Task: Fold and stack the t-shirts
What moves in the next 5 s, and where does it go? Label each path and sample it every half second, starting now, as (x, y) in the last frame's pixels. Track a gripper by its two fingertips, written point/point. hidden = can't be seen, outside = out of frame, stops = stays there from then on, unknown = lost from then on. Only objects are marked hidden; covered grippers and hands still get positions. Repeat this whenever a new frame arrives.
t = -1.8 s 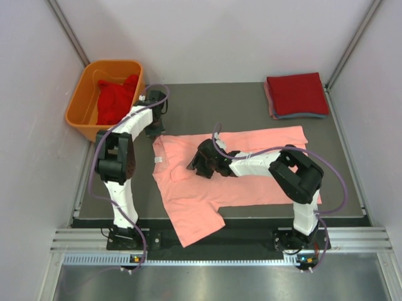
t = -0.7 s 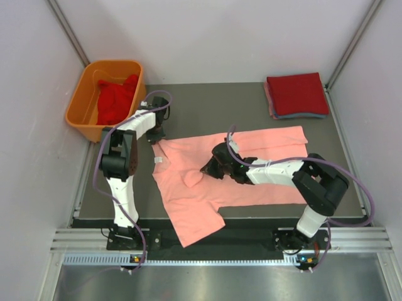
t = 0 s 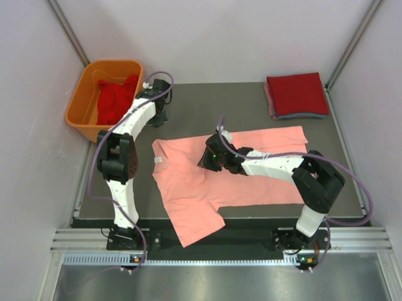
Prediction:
robot's left gripper: (157, 127)/(157, 127) (163, 144)/(163, 144) (160, 143)/(160, 143) (166, 146)/(168, 146) (184, 182)/(188, 182) (188, 184)/(190, 183) (185, 183)/(185, 183) (184, 187)/(184, 187) (182, 166)/(185, 166) (164, 152)/(164, 152) (160, 146)/(160, 146)
robot's right gripper: (199, 164)/(202, 165) (203, 163)/(207, 163) (212, 167)/(212, 167) (212, 162)/(216, 162) (215, 161)/(219, 162) (215, 163)/(219, 164) (215, 162)/(219, 164) (216, 163)/(219, 164) (209, 158)/(210, 159) (204, 169)/(205, 170) (222, 154)/(224, 154)

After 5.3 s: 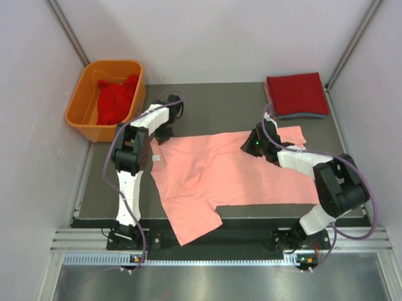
salmon pink t-shirt: (225, 174) (221, 170) (220, 169) (220, 169) (220, 169) (220, 169) (221, 168) (225, 166) (226, 165) stops
robot's left gripper: (159, 144)/(159, 144) (156, 137)/(156, 137) (154, 146)/(157, 146) (171, 204)/(179, 204) (163, 230)/(171, 228) (168, 233)/(170, 232) (178, 213)/(178, 213) (172, 193)/(172, 193) (172, 186)/(172, 186) (173, 183)/(173, 183) (166, 169)/(166, 169)
robot's right gripper: (241, 148)/(243, 149) (254, 143)/(256, 144) (259, 148)/(262, 150) (258, 154)/(261, 155) (257, 160)/(260, 161) (257, 162)/(260, 163) (279, 170)/(286, 176) (302, 187)/(307, 195) (301, 195)/(305, 203) (304, 200)/(304, 200) (307, 191)/(307, 191)

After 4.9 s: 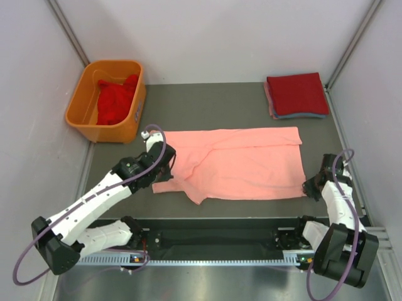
salmon pink t-shirt: (227, 164) (227, 161) (228, 160) (229, 161) (230, 161) (230, 161) (229, 159) (227, 156) (225, 153) stops
robot's left gripper: (167, 173)/(167, 173) (167, 161)/(167, 161) (170, 156)/(170, 156) (170, 154)/(170, 154) (171, 153)/(171, 153) (170, 153)/(170, 153) (170, 153)/(170, 153) (170, 147)/(170, 147) (167, 140)/(167, 140) (158, 135)/(158, 135) (159, 135)/(159, 135)
robot's right gripper: (306, 192)/(306, 192) (307, 183)/(309, 185) (304, 186)/(307, 189) (301, 195)/(303, 198) (299, 198)/(301, 202) (297, 201)/(299, 204) (300, 198)/(300, 198) (302, 179)/(302, 179) (304, 162)/(304, 162) (291, 150)/(291, 150) (292, 151)/(292, 151)

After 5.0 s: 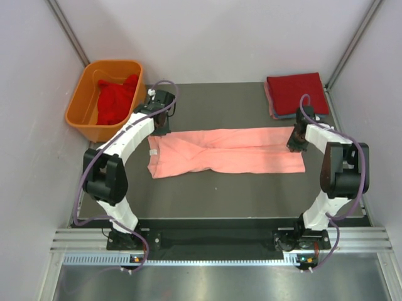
salmon pink t-shirt: (225, 151) (225, 151) (225, 150) (225, 150) (225, 150) (226, 150) (226, 150) (226, 150) (226, 150) (231, 152) (235, 153)
robot's left gripper: (160, 135)/(160, 135) (160, 136)/(160, 136) (161, 134)/(161, 134) (162, 131)/(162, 131) (166, 122)/(166, 122) (163, 118)/(166, 119) (175, 137)/(179, 138) (164, 159)/(171, 159) (162, 159)/(170, 158) (162, 167)/(169, 166) (161, 176)/(164, 176)
robot's right gripper: (292, 151)/(292, 151) (294, 147)/(294, 147) (293, 146)/(296, 147) (293, 153)/(295, 154) (294, 156)/(295, 157) (296, 156)/(298, 158) (299, 167)/(302, 170) (301, 168)/(304, 170) (300, 170)/(305, 174) (305, 173)/(305, 173) (313, 177)/(313, 177)

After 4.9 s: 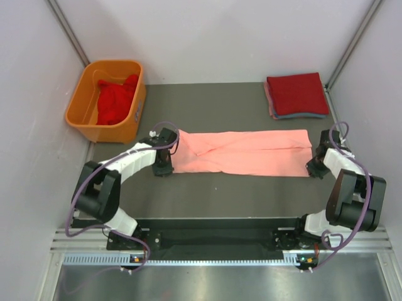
robot's left gripper: (163, 176)/(167, 175) (155, 174)/(158, 173) (155, 155)/(161, 154) (173, 125)/(180, 124) (179, 130)/(185, 129) (176, 130)/(182, 129) (177, 132)/(180, 131) (179, 131)/(179, 131) stops
robot's right gripper: (312, 176)/(312, 176) (313, 178)/(313, 178) (313, 177)/(315, 180) (294, 156)/(300, 161) (217, 145)/(222, 148) (204, 150)/(209, 154) (200, 148)/(204, 152) (199, 152)/(203, 156) (199, 154)/(203, 158) (202, 156)/(202, 156) (208, 153)/(208, 153)

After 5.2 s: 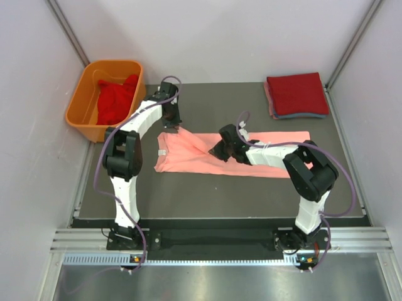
robot's left gripper: (178, 128)/(178, 128) (176, 132)/(176, 132) (172, 144)/(172, 144) (173, 153)/(173, 153) (171, 142)/(173, 141) (179, 147)/(180, 146) (172, 139)/(174, 139) (171, 164)/(173, 164) (160, 172)/(162, 172) (171, 160)/(173, 159) (163, 169)/(165, 168)
robot's right gripper: (211, 152)/(211, 152) (211, 153)/(211, 153) (212, 153)/(212, 153) (215, 157)/(215, 157) (217, 152)/(219, 153) (215, 150)/(215, 150) (219, 146)/(220, 146) (194, 155)/(195, 155) (201, 169)/(201, 169) (197, 162)/(197, 162) (198, 168)/(198, 168)

